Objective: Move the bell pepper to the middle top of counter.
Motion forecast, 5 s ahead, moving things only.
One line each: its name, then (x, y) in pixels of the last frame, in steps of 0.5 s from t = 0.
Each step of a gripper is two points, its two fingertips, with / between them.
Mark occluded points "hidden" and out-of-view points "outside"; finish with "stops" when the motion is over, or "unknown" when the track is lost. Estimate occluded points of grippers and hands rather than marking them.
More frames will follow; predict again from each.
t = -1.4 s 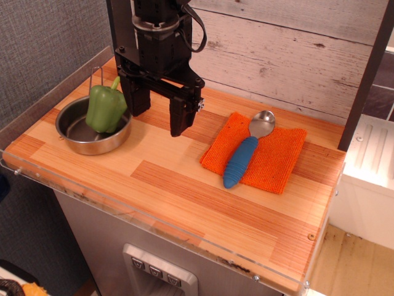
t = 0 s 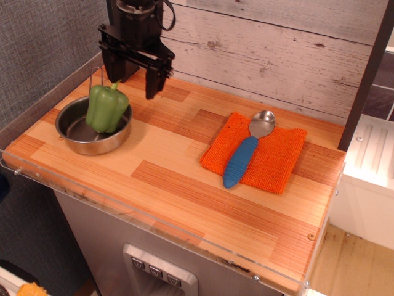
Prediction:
green bell pepper: (106, 108) (106, 108) (106, 109) (100, 113) (118, 113) (142, 113) (167, 112) (181, 105) (190, 103) (196, 101) (199, 99)
black robot gripper: (116, 81)/(151, 97) (101, 81)/(137, 96) (96, 83)/(128, 97) (104, 90)/(118, 95) (125, 89)/(135, 92) (150, 87)/(159, 90) (174, 84)/(184, 88) (189, 81)/(198, 84) (191, 79)/(201, 82) (182, 75)/(206, 84) (164, 61)/(203, 74)

